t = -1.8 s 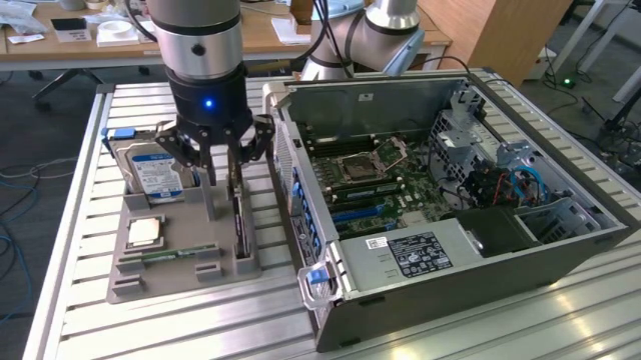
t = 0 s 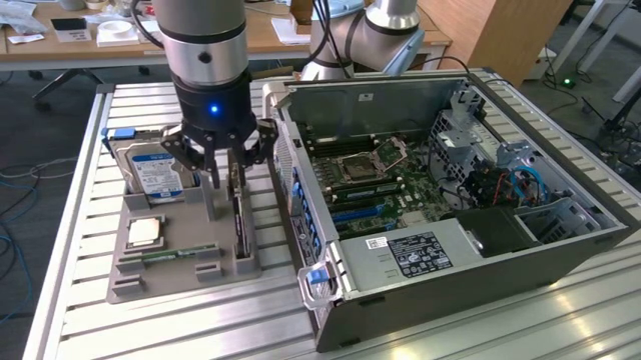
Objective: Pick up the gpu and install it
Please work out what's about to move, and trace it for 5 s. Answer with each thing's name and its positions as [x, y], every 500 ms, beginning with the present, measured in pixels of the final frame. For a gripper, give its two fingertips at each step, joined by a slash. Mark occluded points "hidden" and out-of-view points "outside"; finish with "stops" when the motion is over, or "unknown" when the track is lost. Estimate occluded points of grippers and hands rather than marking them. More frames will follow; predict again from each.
gripper: [241, 182]/[218, 184] [242, 183]/[218, 186] [242, 185]/[219, 187] [242, 187]/[219, 189] [243, 188]/[220, 190] [243, 189]/[220, 191] [243, 192]/[221, 194] [247, 195]/[225, 197] [248, 198]/[226, 201] stops

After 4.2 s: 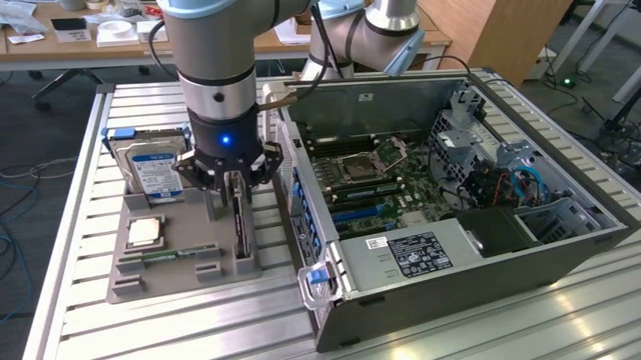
gripper: [248, 199]/[226, 202] [248, 201]/[226, 203] [248, 204]/[227, 206] [248, 207]/[227, 209] [248, 208]/[227, 210] [248, 210]/[227, 212] stops

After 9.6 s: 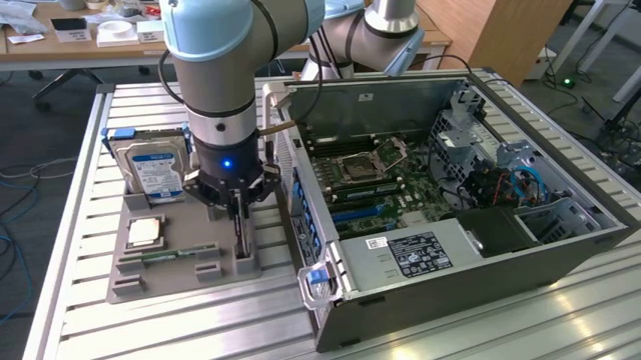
graphics card: [239, 215] [239, 215] [239, 215] [239, 215] [239, 215] [239, 215] [239, 215] [239, 213] [239, 208] [237, 202] [236, 195]
gripper: [246, 214]/[231, 215] [244, 214]/[233, 215] [244, 214]/[233, 215] [244, 214]/[233, 215] [244, 214]/[233, 215] [244, 214]/[233, 215] [244, 214]/[233, 215] [243, 212]/[233, 214] [243, 207]/[232, 209] [242, 201]/[231, 202] [242, 193]/[230, 195]

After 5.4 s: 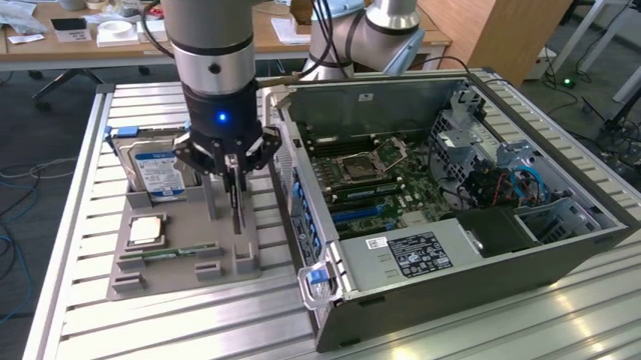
graphics card: [235, 190] [234, 181] [234, 173] [232, 164] [231, 154] [230, 148] [229, 139] [228, 131] [227, 126] stops
gripper: [241, 187]/[229, 188] [240, 178]/[228, 179] [239, 171]/[227, 172] [239, 161]/[226, 162] [238, 152]/[225, 153] [237, 147]/[224, 148] [236, 138]/[223, 139] [236, 129]/[222, 130] [235, 123]/[221, 124] stops

